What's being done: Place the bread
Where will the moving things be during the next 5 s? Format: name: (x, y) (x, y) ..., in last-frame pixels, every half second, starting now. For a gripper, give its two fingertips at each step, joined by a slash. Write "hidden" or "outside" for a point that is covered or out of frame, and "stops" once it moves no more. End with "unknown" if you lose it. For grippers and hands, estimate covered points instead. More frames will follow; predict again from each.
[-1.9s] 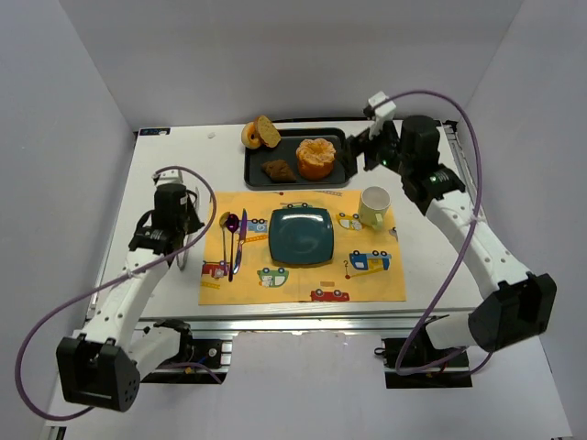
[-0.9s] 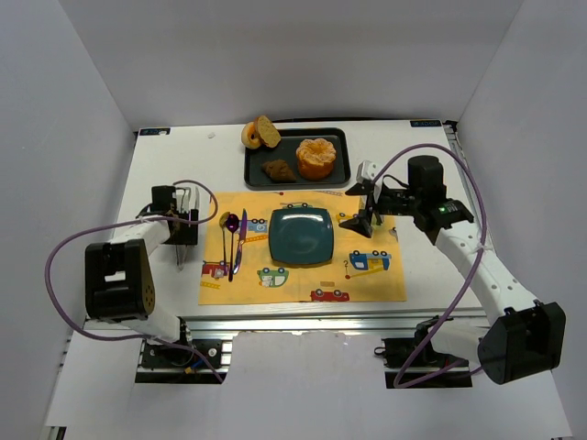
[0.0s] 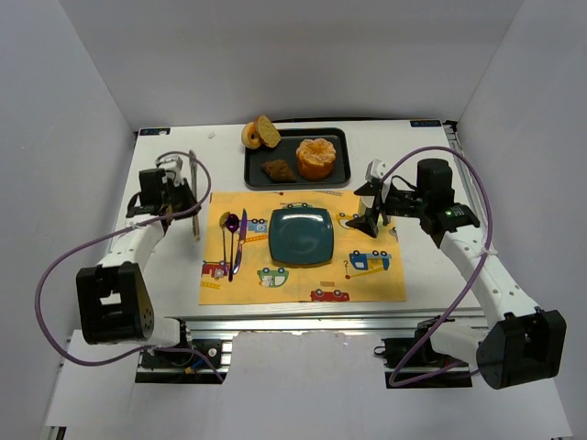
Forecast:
metal tongs: (194, 194) (233, 184) (253, 178) (254, 176) (254, 178) (258, 180) (260, 181) stops
robot's left gripper: (197, 207)/(200, 206) (247, 189)/(251, 187) (253, 180)/(260, 176) (252, 181)/(259, 174) (252, 187)/(260, 178) (256, 191)/(263, 181) (260, 190)/(266, 179) stops

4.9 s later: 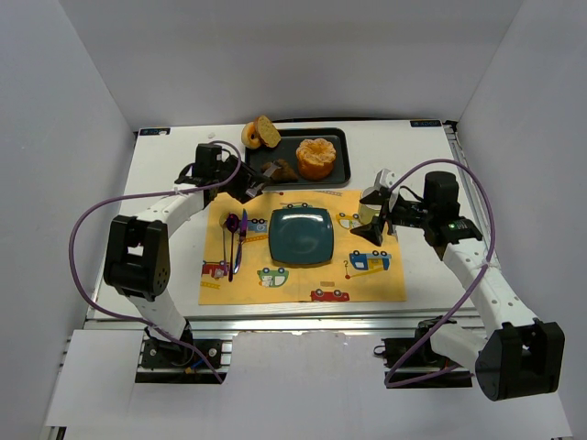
brown croissant: (280, 170) (280, 170) (280, 170) (282, 169) (284, 167) (284, 161) (291, 178) (309, 206) (322, 229) (319, 229) (315, 229)
metal tongs: (261, 181) (264, 184) (265, 185) (266, 184) (266, 182) (263, 181) (264, 202) (278, 226) (292, 243) (289, 243) (286, 242)
robot's left gripper: (263, 191)/(269, 179) (264, 193)/(268, 184) (265, 195)/(269, 187) (266, 194)/(270, 187) (266, 191)/(270, 184) (262, 191)/(266, 185) (257, 213)/(262, 207) (276, 240)/(282, 236) (284, 255)/(290, 252) (281, 253)/(288, 250) (276, 252)/(286, 247)

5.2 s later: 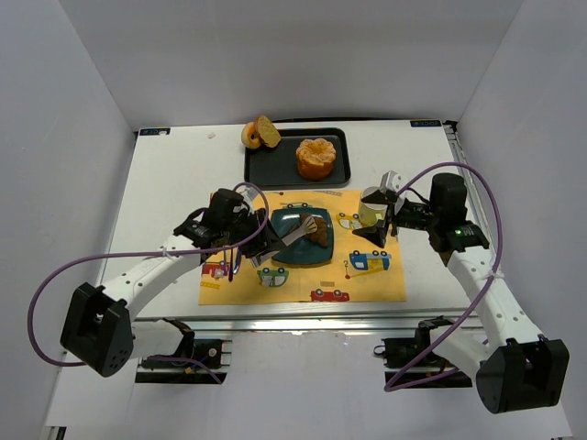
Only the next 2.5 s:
metal tongs: (284, 241) (250, 222) (209, 200) (191, 213) (188, 225) (190, 227)
robot's left gripper: (275, 252)/(286, 247) (273, 242)/(282, 238) (210, 207)/(212, 207) (180, 224)/(182, 224) (176, 236)/(192, 235) (165, 231)/(192, 227)

